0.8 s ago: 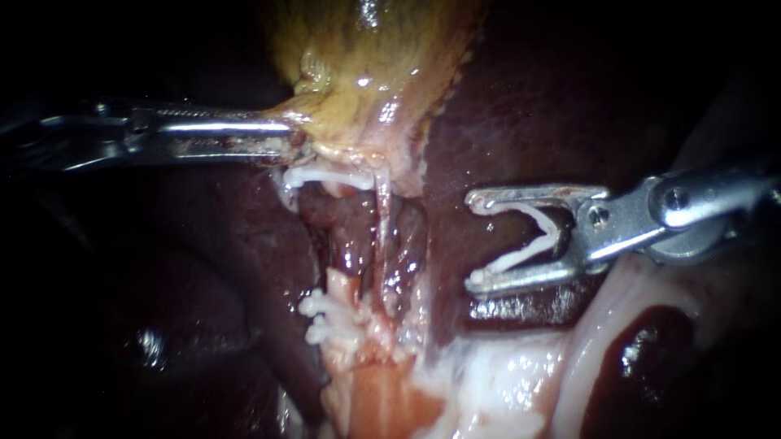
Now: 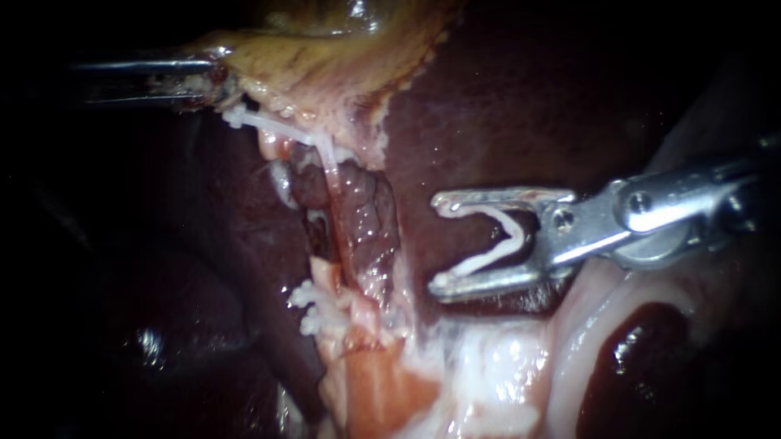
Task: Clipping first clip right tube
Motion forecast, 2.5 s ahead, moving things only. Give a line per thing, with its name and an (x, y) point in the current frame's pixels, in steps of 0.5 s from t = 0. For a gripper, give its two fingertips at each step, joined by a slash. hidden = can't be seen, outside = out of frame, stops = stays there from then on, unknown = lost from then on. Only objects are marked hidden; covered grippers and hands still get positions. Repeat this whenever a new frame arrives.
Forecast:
white surgical clip: (487, 241) (391, 295) (368, 333) (363, 358) (362, 350) (364, 345)
thin pink tube: (340, 232) (339, 228) (339, 237) (340, 248) (346, 247) (348, 244)
right gripper: (434, 202)/(433, 288) (338, 266)/(345, 346) (312, 311)/(323, 382) (306, 346)/(318, 400) (308, 356)/(314, 377) (310, 351)/(316, 372)

